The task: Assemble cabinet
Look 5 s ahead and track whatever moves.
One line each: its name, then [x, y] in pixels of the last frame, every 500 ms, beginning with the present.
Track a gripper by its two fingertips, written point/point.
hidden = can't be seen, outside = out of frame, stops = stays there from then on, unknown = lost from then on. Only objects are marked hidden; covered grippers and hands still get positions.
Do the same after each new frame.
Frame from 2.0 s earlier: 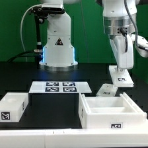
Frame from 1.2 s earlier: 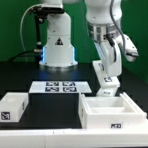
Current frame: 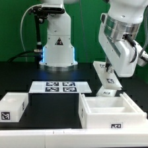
white cabinet door with handle: [107, 75] [107, 77] [100, 80] [102, 81] [104, 82] [107, 82] [109, 83] [108, 84] [107, 84] [106, 83] [106, 83]
gripper: [109, 70]/[110, 71] [112, 70]/[113, 71] [101, 74]/[102, 75] [103, 75]/[104, 76] [105, 76]/[106, 77] [109, 76]/[109, 77] [110, 77]/[111, 78] [110, 78]/[110, 78] [109, 78]/[110, 79] [108, 79]/[109, 80] [106, 79]/[106, 80]

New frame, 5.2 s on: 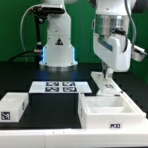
white cabinet door with handle: [105, 83] [107, 85] [107, 86] [112, 94] [116, 99] [120, 102] stops
gripper: [107, 77]/[108, 78] [108, 79]/[109, 80] [109, 80]/[110, 81] [111, 85]/[112, 86] [118, 92]/[118, 93] [118, 96]/[119, 96] [121, 98]/[122, 98] [121, 91]/[124, 94] [119, 73]/[130, 79] [118, 76]/[129, 81] [117, 78]/[128, 83]

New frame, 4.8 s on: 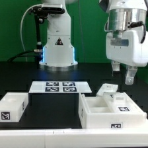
gripper: [117, 77]/[128, 83] [118, 81]/[129, 83] [116, 81]/[136, 85] [111, 82]/[141, 84] [109, 83]/[139, 84] [110, 85]/[135, 84] [117, 83]/[135, 81] [113, 88]/[124, 83] [112, 87]/[121, 81] [109, 86]/[118, 81] [101, 92]/[110, 87]

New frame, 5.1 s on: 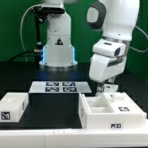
white cabinet door with handle: [107, 91] [104, 92] [100, 87] [92, 82] [85, 80] [81, 81] [78, 81] [82, 81] [85, 82] [86, 84] [87, 86]
gripper: [101, 92]/[110, 87] [105, 90]/[106, 89] [103, 81]/[103, 81] [98, 79]/[98, 78] [88, 75]/[88, 74] [84, 76]/[84, 75] [78, 75]/[78, 74] [80, 75]/[80, 74] [83, 78]/[82, 77] [83, 81]/[83, 80] [87, 81]/[86, 80]

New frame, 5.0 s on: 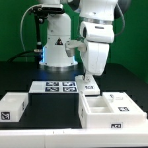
white cabinet door with handle: [120, 103] [120, 103] [119, 103] [119, 103] [118, 103] [116, 102] [115, 102] [114, 102] [109, 102] [109, 102] [108, 102]
white cabinet door with handle: [87, 86] [88, 86] [88, 86] [88, 86] [87, 86] [86, 86] [86, 86] [85, 89] [82, 93] [85, 98] [86, 101]
white cabinet body: [111, 111] [111, 111] [110, 111] [110, 111] [109, 111] [108, 110] [107, 110] [106, 110] [100, 110] [101, 110] [99, 110]
gripper: [87, 81]/[86, 80] [87, 81]/[87, 81] [89, 80]/[89, 79] [88, 80]/[88, 80] [88, 81]/[88, 80] [87, 80]/[87, 79] [86, 82]/[86, 81] [86, 83]/[86, 82] [81, 88]/[80, 87] [84, 93]/[84, 92] [83, 94]/[83, 93]

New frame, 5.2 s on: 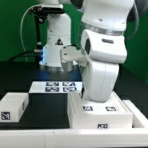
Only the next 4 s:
gripper: [85, 98]/[84, 97] [85, 99]/[85, 98] [88, 96]/[86, 87] [81, 79]/[82, 67] [79, 79]/[81, 68] [70, 74]/[83, 68] [65, 74]/[90, 72] [65, 80]/[96, 80] [65, 86]/[94, 87]

